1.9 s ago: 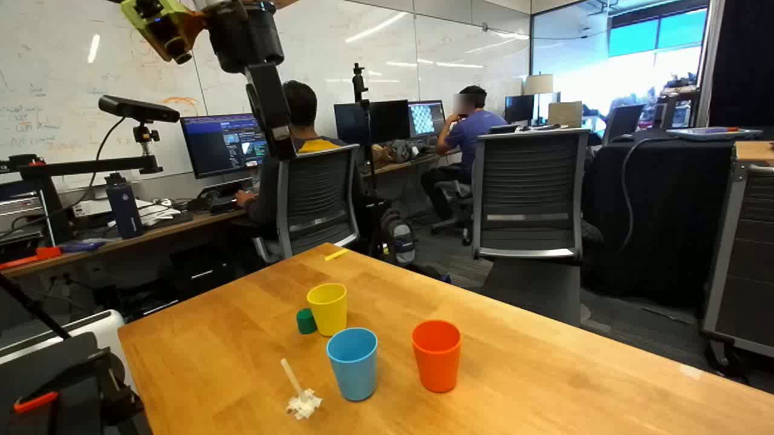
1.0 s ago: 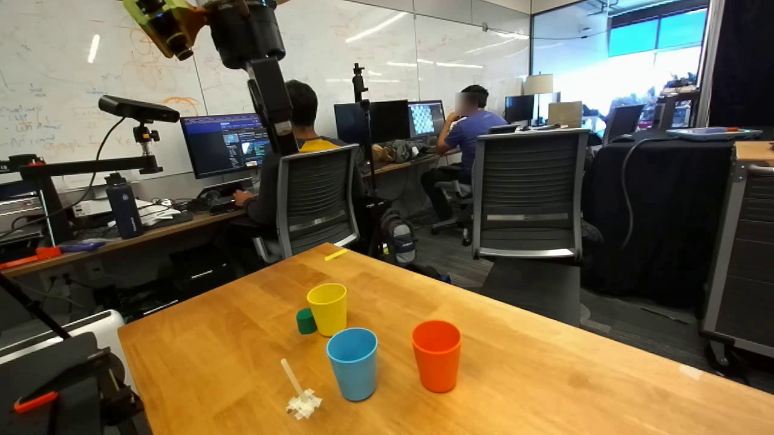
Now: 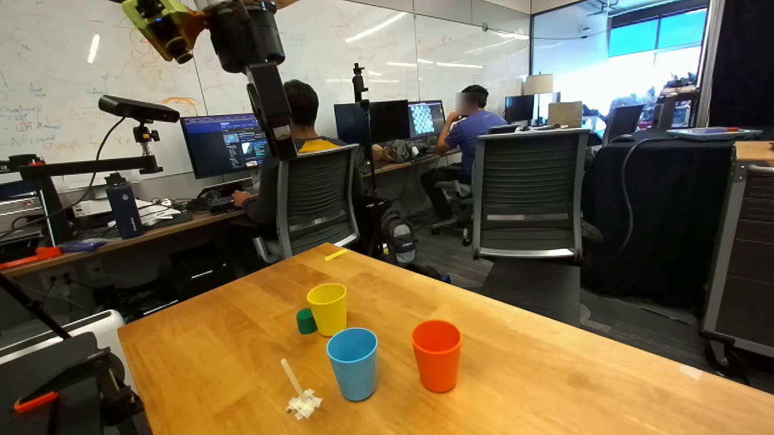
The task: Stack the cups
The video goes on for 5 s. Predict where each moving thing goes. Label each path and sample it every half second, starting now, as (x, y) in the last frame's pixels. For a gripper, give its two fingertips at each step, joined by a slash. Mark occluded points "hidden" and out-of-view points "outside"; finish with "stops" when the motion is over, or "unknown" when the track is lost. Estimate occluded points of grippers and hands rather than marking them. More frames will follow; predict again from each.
gripper: (290, 158)/(282, 156) (290, 158)/(281, 156) (293, 169)/(284, 165) (322, 198)/(312, 192) (366, 208)/(355, 201) (406, 222)/(394, 213) (426, 228)/(415, 218) (426, 257)/(418, 245) (426, 291)/(419, 276) (437, 302)/(429, 286) (439, 322)/(432, 304)

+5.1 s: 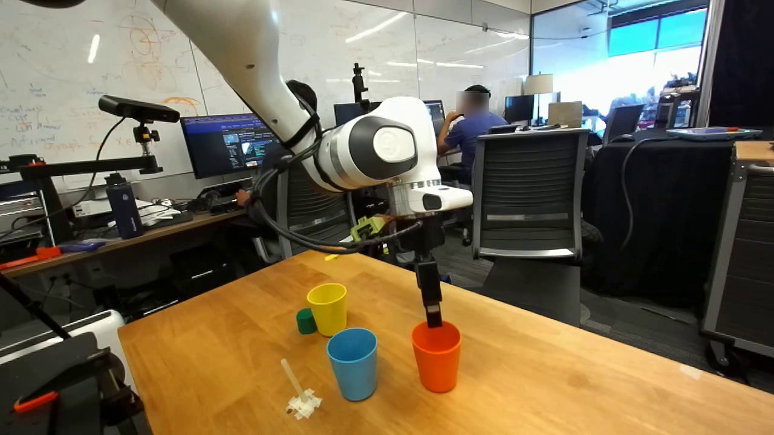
orange cup: (437, 355) (437, 355) (437, 355) (437, 355) (442, 354) (444, 350) (437, 328) (413, 293) (385, 284) (368, 295) (351, 305)
gripper: (436, 325)/(430, 306) (424, 333)/(420, 315) (433, 337)/(428, 318) (442, 342)/(439, 330) (445, 341)/(444, 340) (444, 340)/(444, 339) (440, 319)/(439, 318) (416, 279)/(415, 278) (380, 273)/(380, 273) (352, 284)/(352, 283) (345, 295)/(345, 294)

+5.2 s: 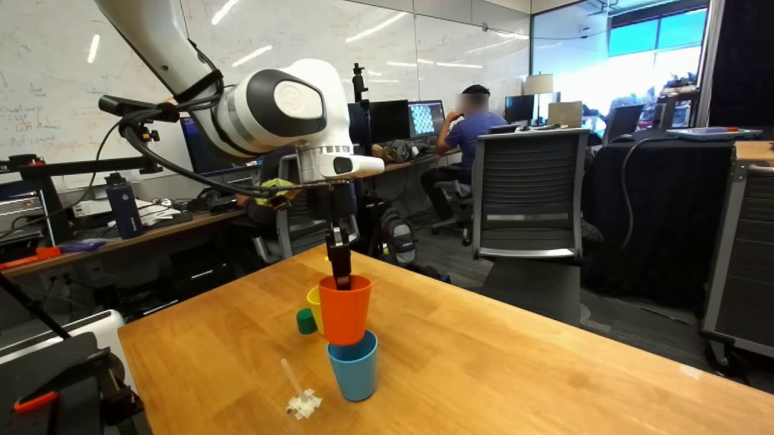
orange cup: (345, 309) (350, 317) (356, 325) (358, 332) (356, 353) stops
gripper: (346, 298)/(346, 297) (350, 309)/(350, 309) (356, 315)/(355, 314) (358, 315)/(358, 314) (361, 314)/(355, 305) (363, 306)/(354, 294) (361, 278)/(351, 269) (357, 268)/(344, 263) (346, 278)/(331, 276) (335, 294)/(318, 294) (321, 296)/(299, 297)

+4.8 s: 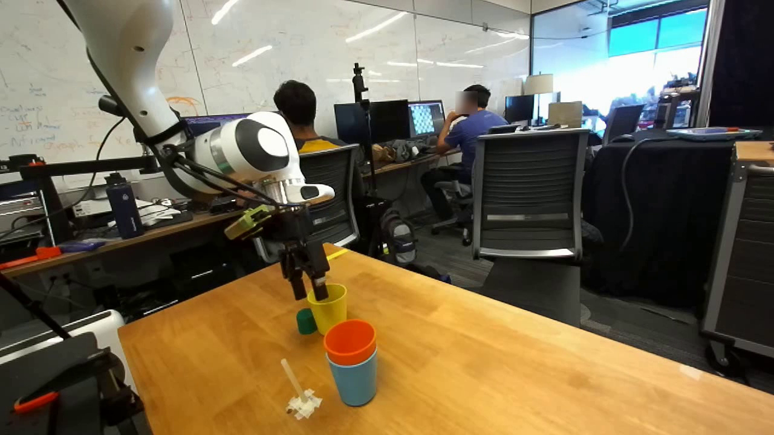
yellow cup: (328, 309) (328, 309) (328, 309) (328, 309) (328, 309) (335, 310) (345, 311) (349, 311) (353, 311) (358, 312) (366, 313)
gripper: (323, 297)/(303, 297) (327, 292)/(303, 294) (337, 285)/(312, 287) (352, 288)/(326, 291) (361, 292)/(336, 295) (365, 306)/(345, 308) (363, 311)/(358, 312) (366, 304)/(363, 304) (366, 301)/(364, 302) (369, 301)/(367, 301) (375, 296)/(374, 296)

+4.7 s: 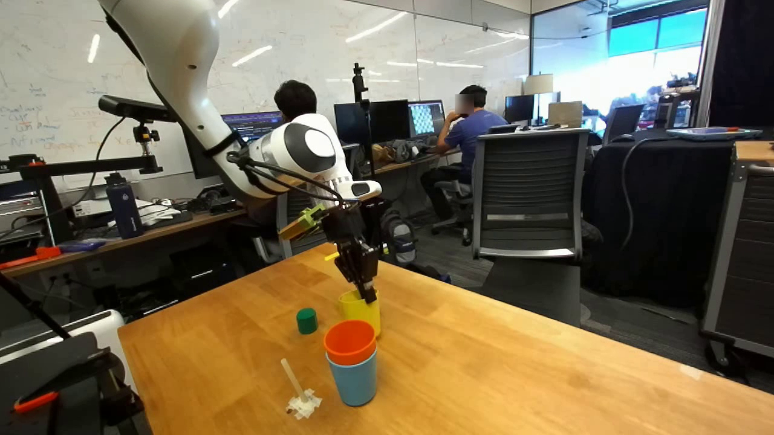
yellow cup: (362, 313) (369, 312) (377, 306) (382, 266) (359, 270) (338, 275) (335, 292) (333, 307) (337, 307) (341, 310) (345, 315)
gripper: (372, 300)/(370, 300) (376, 296)/(375, 296) (381, 289)/(380, 289) (387, 246)/(386, 246) (363, 233)/(363, 233) (339, 253)/(338, 253) (331, 275)/(330, 275) (333, 283)/(332, 283) (337, 284)/(337, 284) (343, 283)/(342, 282) (345, 290)/(345, 289)

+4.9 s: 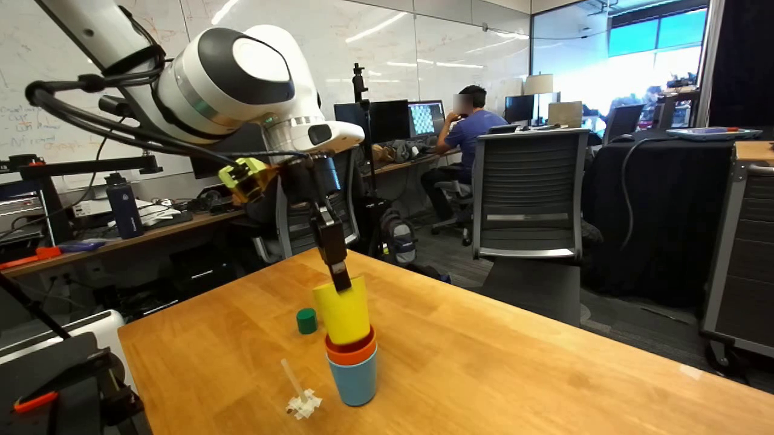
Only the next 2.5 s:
yellow cup: (343, 312) (347, 325) (351, 338) stops
gripper: (345, 288)/(345, 287) (346, 294)/(345, 294) (350, 296)/(343, 292) (355, 281)/(343, 274) (353, 249)/(340, 247) (325, 238)/(313, 238)

